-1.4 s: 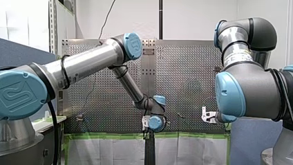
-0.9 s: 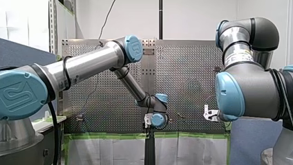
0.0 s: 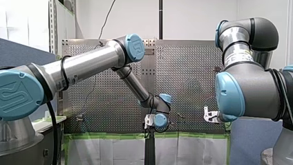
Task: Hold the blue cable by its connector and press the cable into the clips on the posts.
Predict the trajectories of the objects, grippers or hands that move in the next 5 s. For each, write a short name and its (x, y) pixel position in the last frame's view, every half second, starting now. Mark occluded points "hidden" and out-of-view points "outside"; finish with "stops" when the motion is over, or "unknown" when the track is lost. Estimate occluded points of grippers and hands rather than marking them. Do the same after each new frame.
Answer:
robot's left gripper: (166, 122) (168, 116) (167, 117) (167, 119) (167, 120) (165, 111) (163, 112) (162, 112) (162, 114) (164, 116) (169, 124)
robot's right gripper: (214, 120) (216, 118) (216, 117) (214, 117) (213, 116) (214, 114) (210, 118) (211, 113) (209, 116) stops

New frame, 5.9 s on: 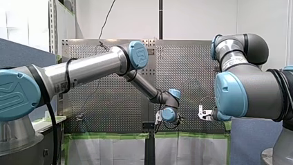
robot's left gripper: (178, 120) (184, 120) (184, 120) (183, 119) (182, 120) (183, 113) (184, 102) (181, 92) (178, 85) (174, 75) (167, 68)

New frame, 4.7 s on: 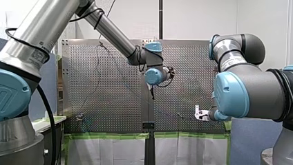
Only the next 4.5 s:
robot's left gripper: (171, 72) (163, 65) (155, 65) (150, 85) (145, 94) stops
robot's right gripper: (201, 117) (201, 117) (204, 110) (202, 100) (200, 99) stops

